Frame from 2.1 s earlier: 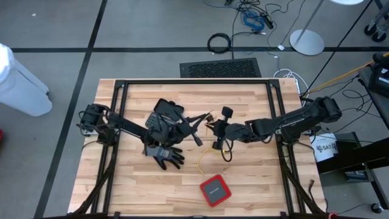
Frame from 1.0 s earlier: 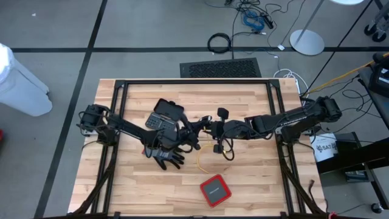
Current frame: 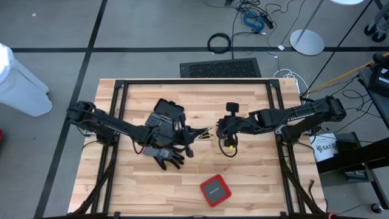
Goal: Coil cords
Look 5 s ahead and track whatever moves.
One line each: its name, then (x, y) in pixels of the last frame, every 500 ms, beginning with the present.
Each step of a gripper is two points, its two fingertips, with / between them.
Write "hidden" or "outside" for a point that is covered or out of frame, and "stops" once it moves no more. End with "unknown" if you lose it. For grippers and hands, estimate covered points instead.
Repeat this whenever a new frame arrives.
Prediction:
yellow cord: (210, 146) (213, 145) (211, 146) (211, 146) (209, 144) (208, 140) (208, 135) (208, 133) (208, 134) (207, 137) (202, 140)
robot's left gripper: (205, 129)/(205, 129) (204, 127)/(204, 127) (204, 128)/(204, 128) (205, 128)/(205, 128) (208, 131)/(208, 131) (212, 117)/(212, 117) (210, 109)/(210, 109) (212, 108)/(212, 108) (213, 115)/(213, 115) (210, 127)/(210, 127) (207, 128)/(207, 128)
robot's right gripper: (217, 125)/(217, 123) (231, 132)/(231, 130) (229, 143)/(229, 141) (227, 140)/(227, 138) (226, 126)/(226, 126) (212, 122)/(212, 122) (210, 119)/(210, 119) (209, 118)/(209, 118) (213, 119)/(213, 119) (220, 119)/(220, 119) (222, 122)/(222, 122)

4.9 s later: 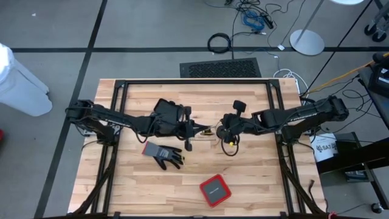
robot's right gripper: (221, 120)/(221, 120) (223, 142)/(223, 142) (224, 157)/(224, 157) (228, 172)/(228, 172) (237, 170)/(237, 170) (223, 160)/(224, 159) (223, 140)/(225, 138) (221, 135)/(223, 133) (220, 135)/(224, 132) (218, 135)/(222, 133) (218, 134)/(221, 132)

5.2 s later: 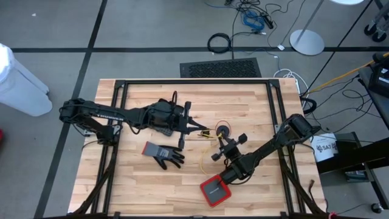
yellow cord: (208, 142) (210, 140) (214, 140) (216, 141) (213, 146) (215, 143) (217, 139) (218, 136) stops
robot's left gripper: (206, 127)/(206, 127) (210, 125)/(210, 125) (219, 125)/(219, 125) (217, 128)/(217, 128) (208, 134)/(208, 134) (216, 129)/(216, 129) (213, 120)/(213, 120) (214, 116)/(214, 116) (217, 117)/(217, 117) (216, 118)/(216, 118) (214, 116)/(214, 116)
robot's right gripper: (218, 134)/(220, 133) (212, 133)/(212, 133) (210, 130)/(210, 130) (216, 133)/(216, 133) (224, 133)/(224, 133) (217, 129)/(217, 129) (215, 131)/(217, 128) (219, 146)/(222, 142) (222, 138)/(224, 136) (232, 133)/(234, 130) (227, 132)/(229, 130)

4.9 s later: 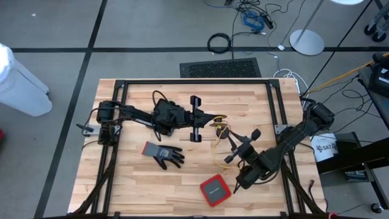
yellow cord: (219, 134) (221, 137) (218, 150) (217, 151) (204, 161) (218, 148) (223, 140) (226, 130) (225, 123) stops
robot's left gripper: (214, 116)/(214, 116) (216, 121)/(216, 121) (214, 142)/(214, 142) (212, 143)/(212, 143) (201, 153)/(201, 153) (213, 135)/(213, 135) (217, 129)/(217, 129) (216, 117)/(216, 117) (215, 107)/(215, 107) (216, 111)/(216, 111) (216, 114)/(216, 114)
robot's right gripper: (227, 133)/(230, 131) (227, 134)/(229, 132) (231, 151)/(232, 149) (226, 148)/(228, 145) (225, 147)/(227, 145) (222, 146)/(223, 144) (225, 141)/(226, 139) (237, 135)/(239, 133) (238, 130)/(240, 128) (234, 125)/(236, 123) (234, 121)/(236, 119)

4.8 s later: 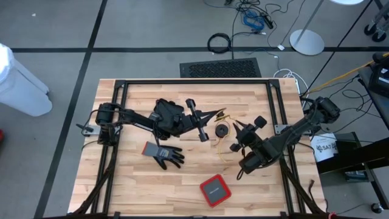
robot's left gripper: (216, 112)/(216, 112) (216, 114)/(216, 114) (220, 114)/(220, 114) (220, 110)/(220, 110) (223, 118)/(223, 118) (223, 130)/(223, 130) (223, 127)/(223, 127) (222, 121)/(222, 121) stops
robot's right gripper: (234, 123)/(236, 121) (234, 120)/(236, 118) (224, 119)/(224, 119) (219, 119)/(219, 119) (220, 122)/(220, 122) (233, 125)/(233, 125) (233, 123)/(234, 122) (234, 128)/(235, 126) (239, 134)/(240, 133) (243, 138)/(244, 136) (244, 138)/(245, 136)

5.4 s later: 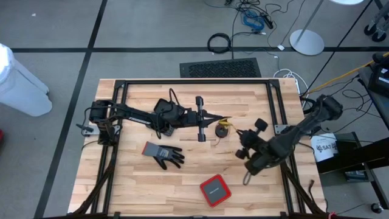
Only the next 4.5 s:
yellow cord: (227, 127) (225, 124) (224, 123) (222, 123) (221, 128) (219, 133) (219, 133) (219, 134) (220, 133) (222, 130)
robot's left gripper: (222, 118)/(222, 118) (223, 116)/(223, 116) (223, 115)/(223, 115) (223, 118)/(223, 118) (221, 128)/(221, 128) stops
robot's right gripper: (238, 131)/(238, 131) (223, 123)/(223, 123) (219, 123)/(219, 123) (220, 125)/(220, 125) (232, 128)/(232, 128) (233, 131)/(233, 131) (232, 143)/(233, 141) (226, 145)/(227, 142) (226, 142)/(227, 141) (222, 131)/(222, 131)

